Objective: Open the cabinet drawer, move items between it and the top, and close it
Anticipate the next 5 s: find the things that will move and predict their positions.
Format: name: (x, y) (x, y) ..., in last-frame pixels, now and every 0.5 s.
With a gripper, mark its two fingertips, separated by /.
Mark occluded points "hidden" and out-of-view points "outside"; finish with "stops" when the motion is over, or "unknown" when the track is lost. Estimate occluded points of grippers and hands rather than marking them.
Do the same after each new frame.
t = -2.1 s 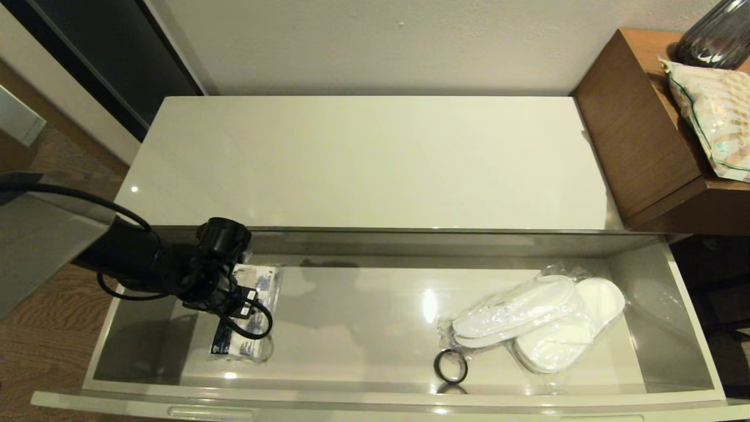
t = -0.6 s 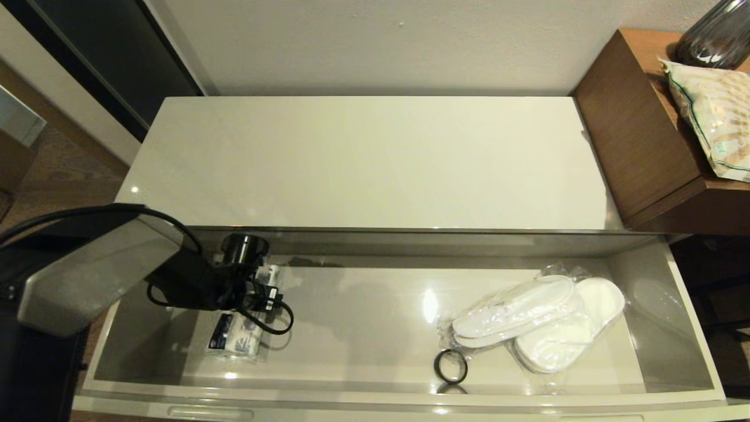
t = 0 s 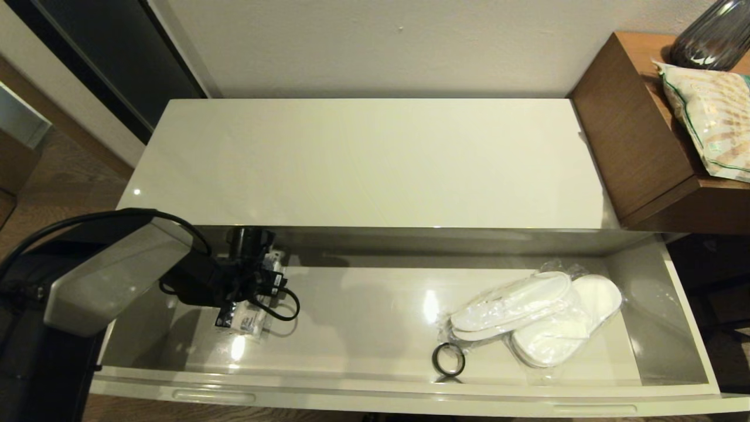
white and blue tissue pack: (251, 293) (247, 297) (244, 301) (235, 298) (220, 292) (214, 248) (229, 189) (255, 179) (268, 175) stops
robot's left gripper: (239, 279)/(280, 289) (238, 296)/(264, 303) (242, 298)/(256, 301) (234, 282)/(247, 286) (222, 283)/(237, 288) (209, 256)/(227, 262) (243, 148)/(260, 153) (263, 163)/(293, 172) (238, 141)/(287, 155) (221, 167)/(258, 177) (137, 223)/(141, 224)

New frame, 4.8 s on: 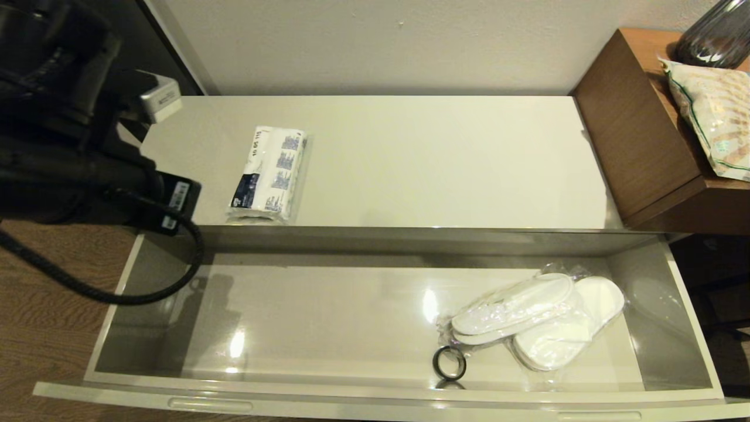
glossy cabinet drawer: (401, 326) (401, 326) (401, 326) (401, 326) (401, 326) (401, 326) (401, 326) (401, 326) (401, 326) (402, 303) (404, 266)
robot's left gripper: (190, 195)/(193, 196) (46, 325)/(51, 325) outside outside outside outside outside outside (229, 416)/(231, 415) (246, 362)/(248, 362) (252, 304)/(254, 303)

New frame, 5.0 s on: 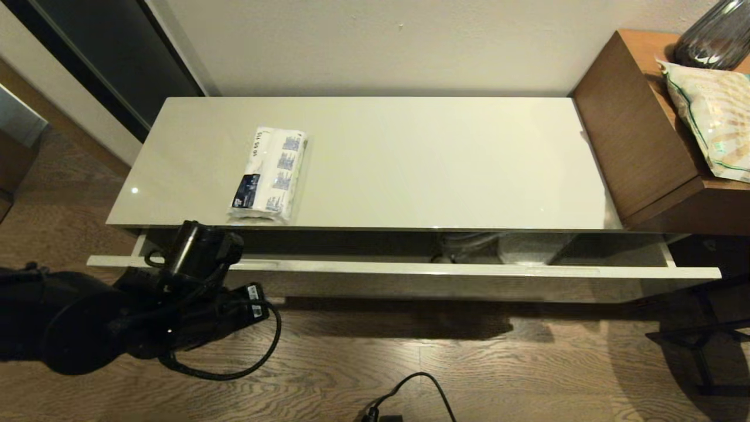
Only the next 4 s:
robot's left gripper: (252, 304)/(254, 303) (239, 280)/(242, 279) (125, 278)/(129, 277) outside outside outside outside outside outside

